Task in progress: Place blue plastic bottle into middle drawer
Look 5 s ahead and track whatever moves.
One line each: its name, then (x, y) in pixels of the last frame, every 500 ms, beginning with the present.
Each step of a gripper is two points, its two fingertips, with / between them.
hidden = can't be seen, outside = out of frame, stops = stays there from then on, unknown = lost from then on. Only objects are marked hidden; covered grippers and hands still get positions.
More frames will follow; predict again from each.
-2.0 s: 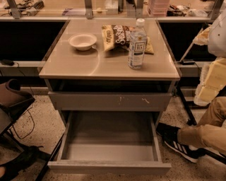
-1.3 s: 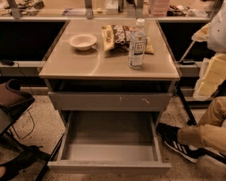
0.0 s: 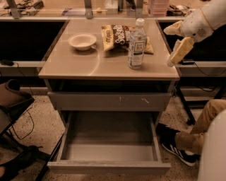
clear plastic bottle with blue label: (137, 45) (137, 45) (137, 45) (134, 43) (134, 43) (135, 43) (135, 44) (135, 45) (136, 44) (152, 28) (170, 12)
robot gripper with yellow fingers: (169, 65)/(164, 31) (163, 59)/(159, 24) (152, 56)/(145, 25) (137, 48)/(130, 19) (141, 48)/(134, 21) (138, 47)/(133, 22) (131, 41)/(130, 27) (131, 40)/(130, 28) (132, 37)/(130, 27) (152, 19)/(152, 11) (180, 0)/(184, 0)

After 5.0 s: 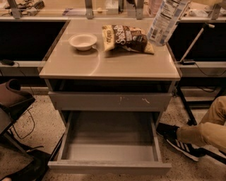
clear plastic bottle with blue label: (170, 12) (174, 22) (177, 31) (177, 48) (172, 79) (166, 105) (157, 119) (153, 129) (149, 133) (147, 136) (145, 139)
robot gripper with yellow fingers: (180, 0)/(184, 0) (176, 14)/(182, 5) (172, 28)/(180, 9) (167, 48)/(177, 24) (163, 78)/(171, 59) (157, 103)/(164, 88) (148, 118)/(156, 104) (144, 126)/(153, 115) (142, 130)/(150, 120) (140, 133)/(148, 123) (140, 136)/(147, 126)

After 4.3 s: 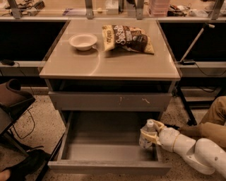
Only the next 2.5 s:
clear plastic bottle with blue label: (147, 135) (146, 138) (144, 141) (143, 143) stops
robot gripper with yellow fingers: (141, 132)/(148, 122) (140, 135)/(147, 125) (140, 138)/(146, 128) (139, 140)/(146, 130) stops

